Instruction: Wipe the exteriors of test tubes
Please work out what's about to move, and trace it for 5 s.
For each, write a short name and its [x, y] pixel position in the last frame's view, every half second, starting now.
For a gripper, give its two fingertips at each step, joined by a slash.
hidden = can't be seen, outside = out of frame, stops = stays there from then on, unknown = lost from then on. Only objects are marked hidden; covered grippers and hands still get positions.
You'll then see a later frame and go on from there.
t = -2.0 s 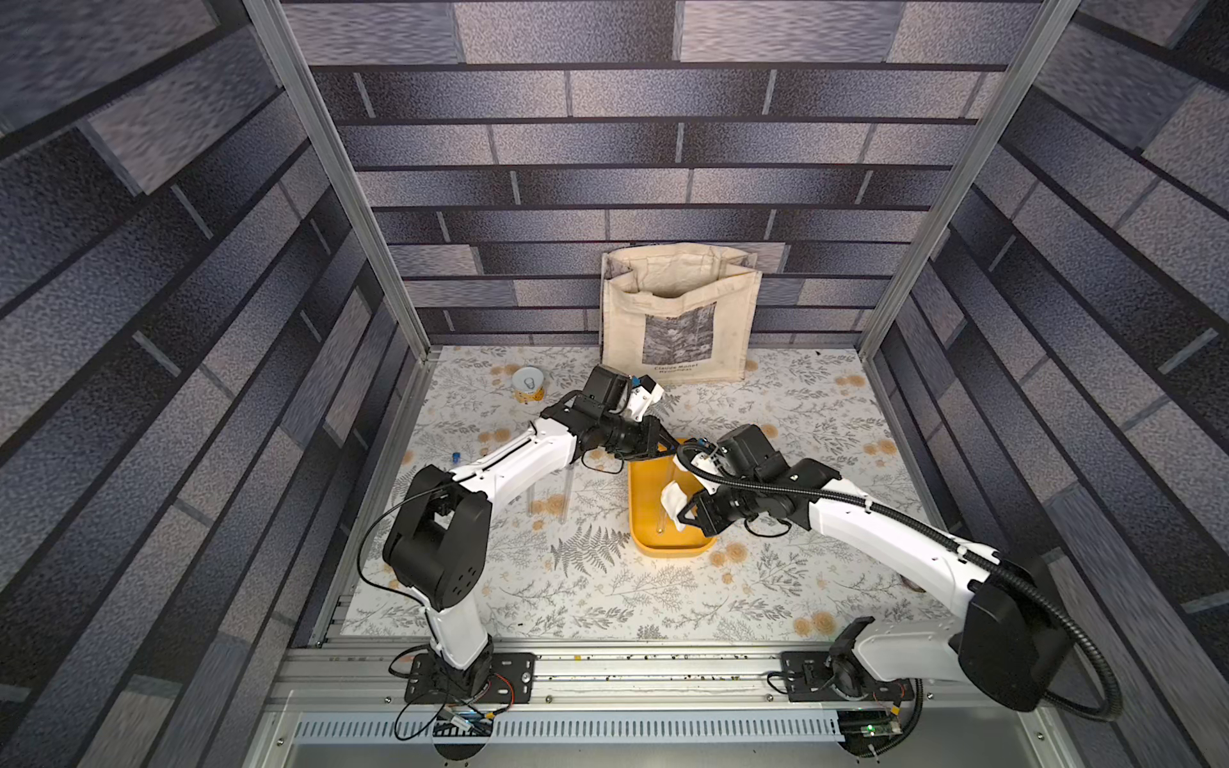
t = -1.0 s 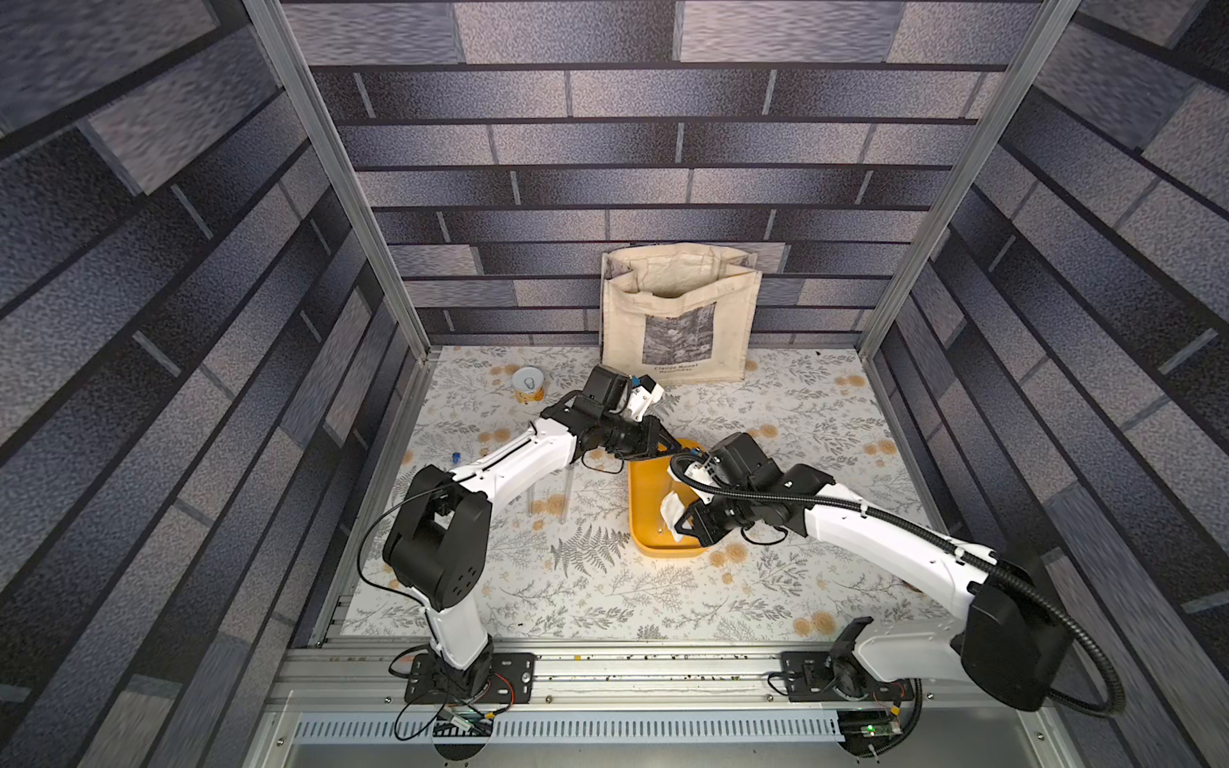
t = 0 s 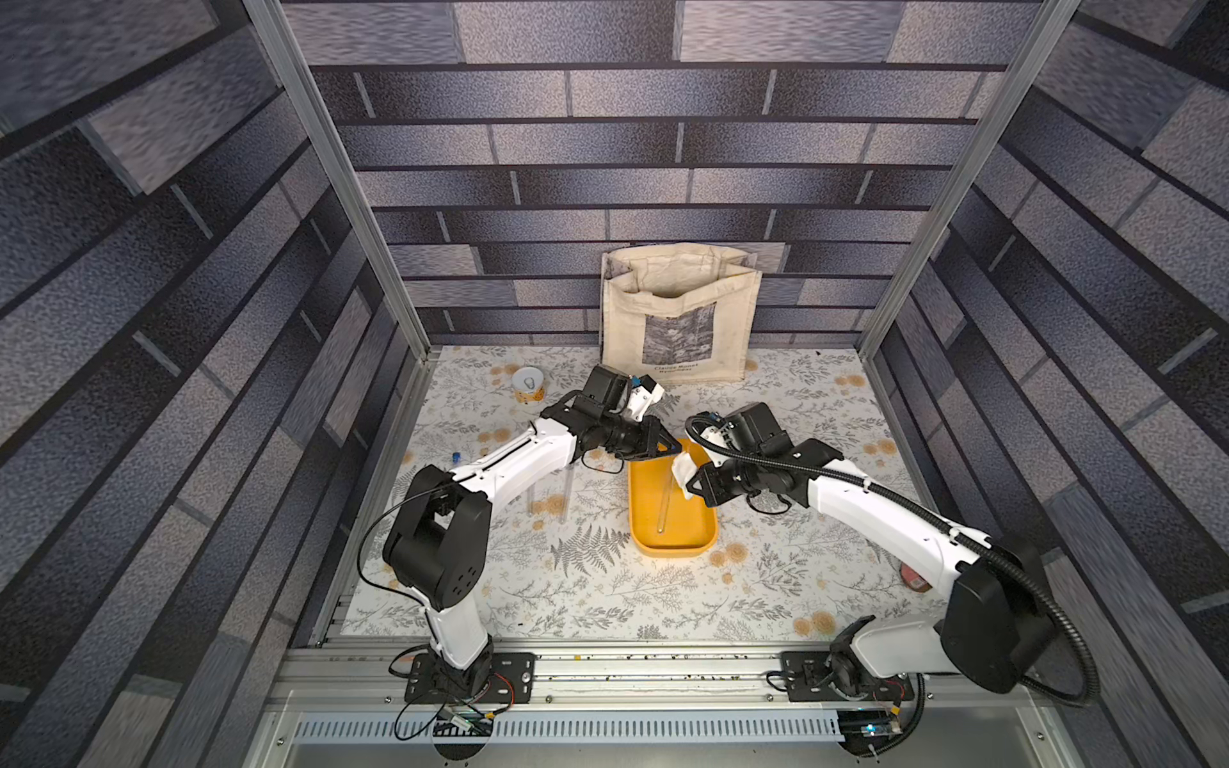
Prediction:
white wipe: [686, 472] [689, 486] [706, 513] [753, 503] [755, 499] [743, 505] hidden hidden hidden hidden [735, 507]
blue-capped test tube: [670, 490] [671, 489] [674, 487] [682, 486] [699, 503] [649, 499] stops
left gripper: [680, 444]/[678, 451] [681, 444]/[679, 451] [685, 444]/[682, 451] [689, 444]/[686, 451] [689, 459]/[666, 465] [689, 467]/[655, 474] [639, 434]/[636, 455] [593, 451]/[592, 472] [599, 455]/[576, 463] [590, 457]/[561, 461] [578, 461]/[566, 461]
right gripper: [686, 486]/[695, 472] [691, 500]/[700, 487] [711, 528]/[718, 515] [759, 518]/[764, 505] [759, 515]/[764, 501] [749, 518]/[755, 507] [745, 536]/[743, 509] [743, 530]/[739, 501] [743, 530]/[741, 501] [747, 530]/[745, 503] [739, 522]/[745, 507]

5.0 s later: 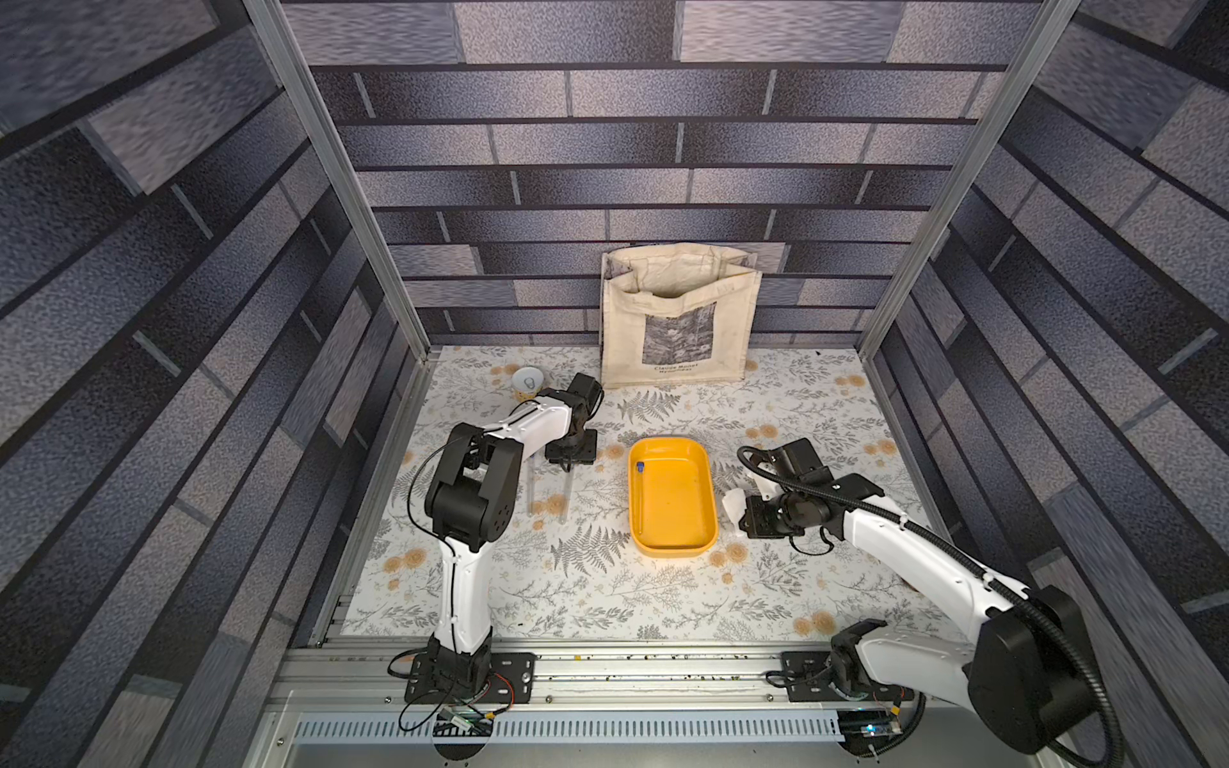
white wipe: [735, 507] [733, 506] [731, 504] [702, 499] [674, 502] [667, 497] [670, 480] [673, 473] [668, 508] [673, 481] [673, 480]
blue-capped test tube: [568, 490] [569, 489] [570, 487] [602, 474] [639, 474] [658, 482] stops
left gripper: [578, 461]/[566, 461] [577, 460]/[567, 460] [579, 456]/[569, 456] [613, 439]/[605, 443] [650, 431]/[646, 438] [668, 436]/[665, 444] stops
right gripper: [739, 522]/[745, 507] [736, 522]/[742, 508] [733, 519]/[740, 506] [704, 514]/[713, 501] [679, 515]/[685, 502] [673, 509]/[678, 495] [674, 492]/[681, 479] [675, 487]/[683, 473] [671, 520]/[677, 507] [676, 495]/[682, 481] [677, 493]/[684, 480]

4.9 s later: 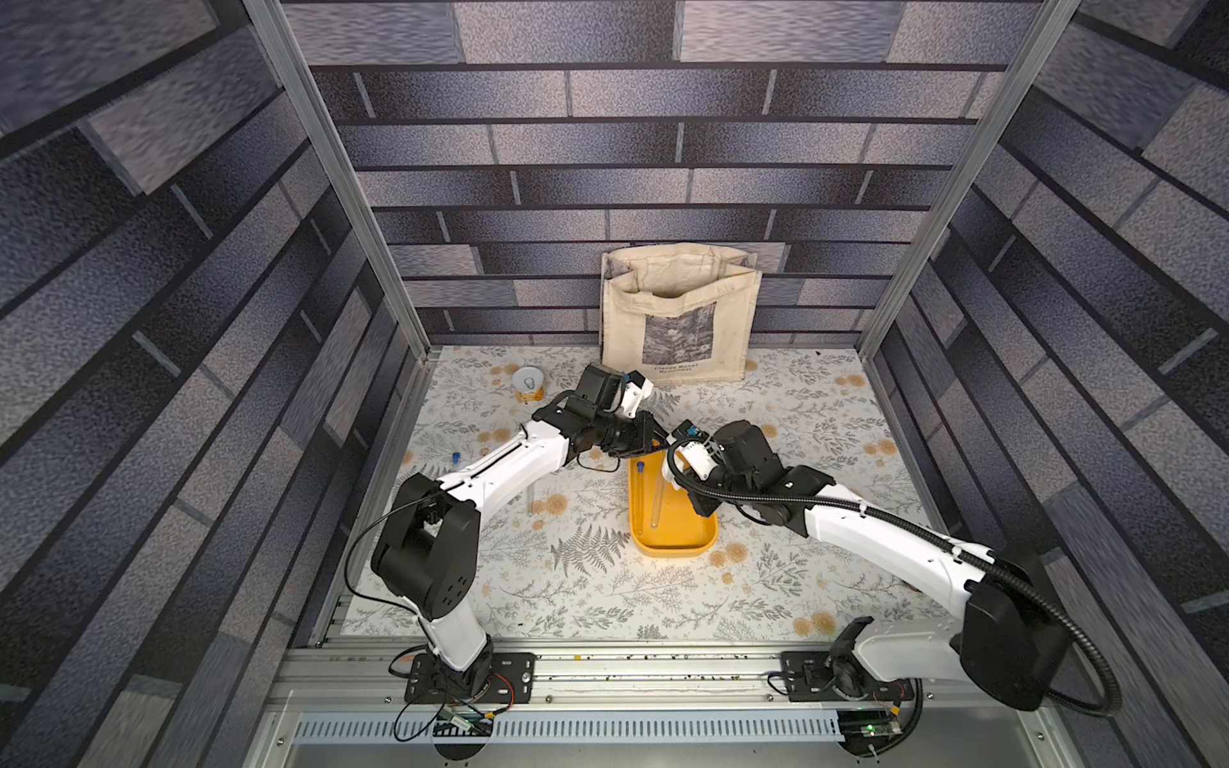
white wipe: [674, 470] [669, 506] [673, 490] [676, 465] [666, 505] [666, 513] [686, 468] [688, 472] [684, 480] [681, 493] [675, 507]
right gripper: [678, 484]/[686, 470] [674, 520]/[680, 506] [675, 504]/[682, 490] [678, 478]/[686, 465] [670, 518]/[678, 505] [672, 526]/[678, 513] [691, 482]/[697, 468] [691, 486]/[699, 472] [688, 493]/[695, 480] [686, 507]/[693, 493] [681, 521]/[687, 507]

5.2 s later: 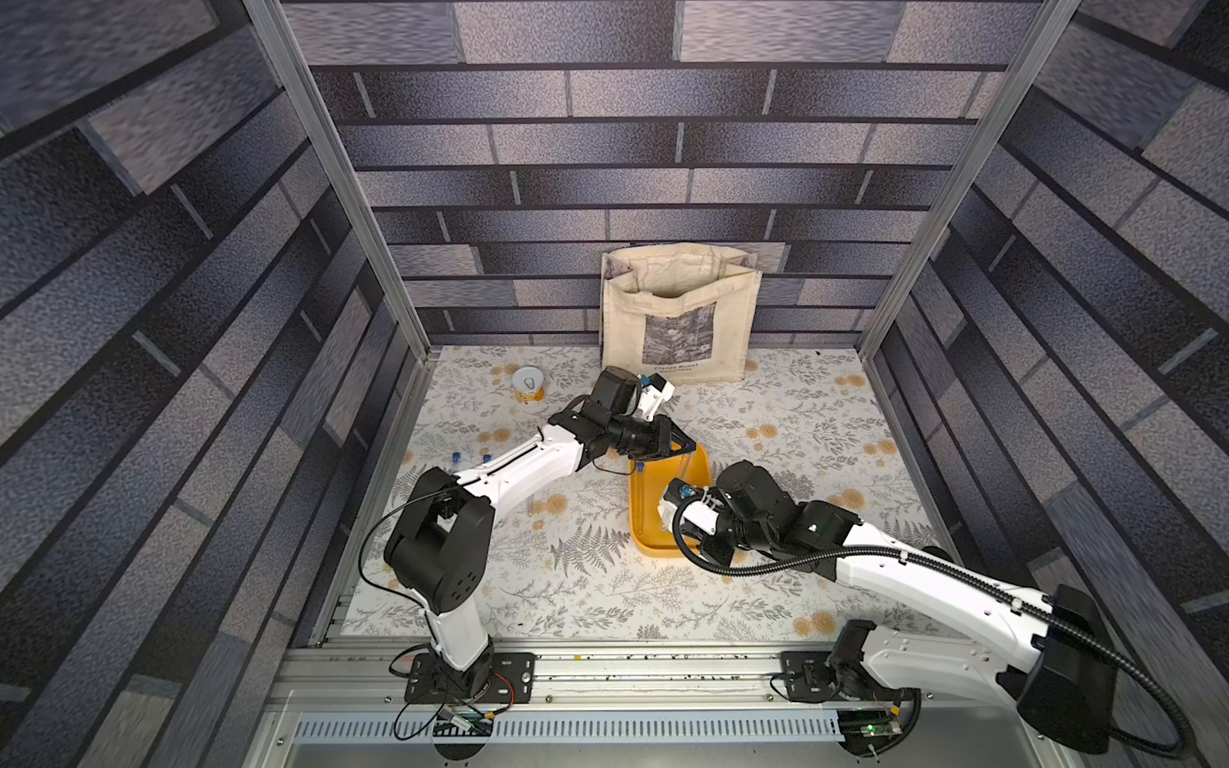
white wipe: [670, 515] [676, 484] [673, 500] [672, 507] [677, 493] [674, 496] [668, 497] [671, 472] [660, 497] [654, 517] [670, 480]
right gripper: [678, 528]/[684, 515] [682, 497]/[688, 484] [680, 514]/[685, 500] [679, 521]/[685, 508] [683, 508]/[689, 494] [679, 511]/[686, 498] [675, 512]/[681, 499] [677, 487]/[683, 474] [668, 512]/[673, 499] [661, 533]/[667, 519] [674, 494]/[681, 482]

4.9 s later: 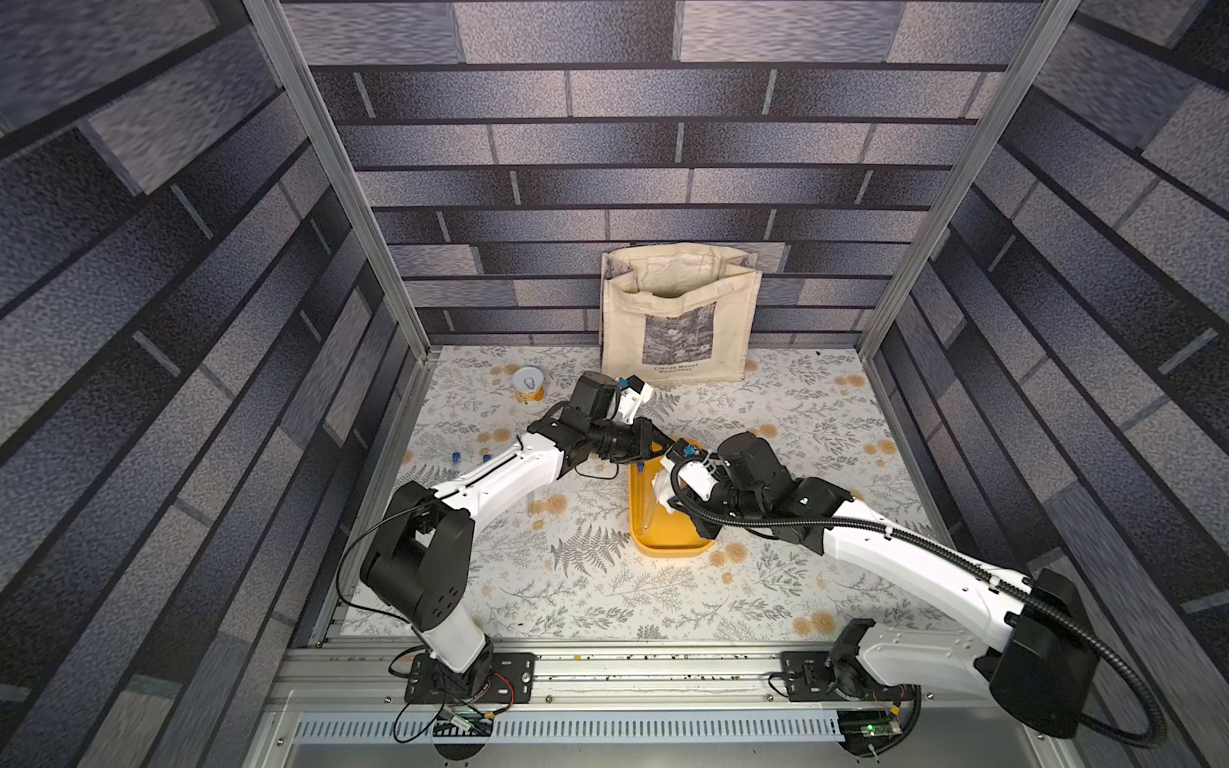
white wipe: [664, 486] [684, 463] [682, 468] [666, 492] [657, 520] [661, 524] [668, 513] [675, 502] [682, 492] [672, 514] [675, 479]
right gripper: [670, 501]/[676, 488] [686, 476]/[693, 465] [686, 484]/[693, 470] [670, 505]/[678, 492] [659, 534]/[666, 520] [666, 539]/[674, 526] [672, 527]/[679, 514] [678, 515]/[684, 502] [684, 503]/[689, 490] [676, 525]/[681, 512] [681, 492]/[686, 479]

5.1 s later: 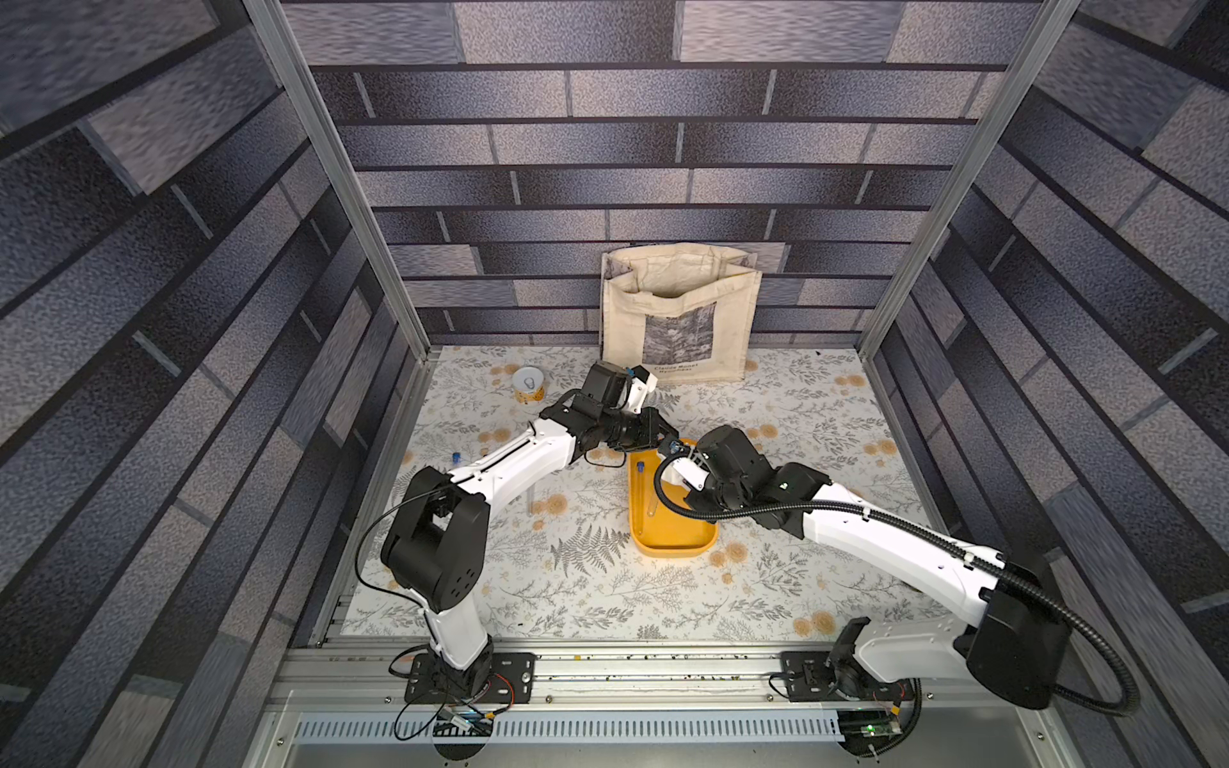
white wipe: [676, 472] [673, 490] [682, 499] [718, 451] [742, 460] [749, 470] stops
blue-capped test tube: [664, 476] [664, 476] [664, 477] [664, 478] [672, 493] [667, 490] [655, 501] stops
left gripper: [678, 432]/[676, 440] [679, 432]/[676, 440] [680, 432]/[676, 440] [680, 434]/[676, 442] [685, 452]/[680, 459] [678, 457]/[669, 459] [669, 475]/[655, 473] [669, 478]/[646, 476] [655, 465]/[626, 464] [619, 441]/[589, 444] [574, 428]/[538, 434]
right gripper: [682, 486]/[688, 472] [678, 504]/[684, 490] [687, 512]/[693, 499] [722, 466]/[728, 452] [748, 476]/[753, 462] [752, 485]/[758, 472] stops

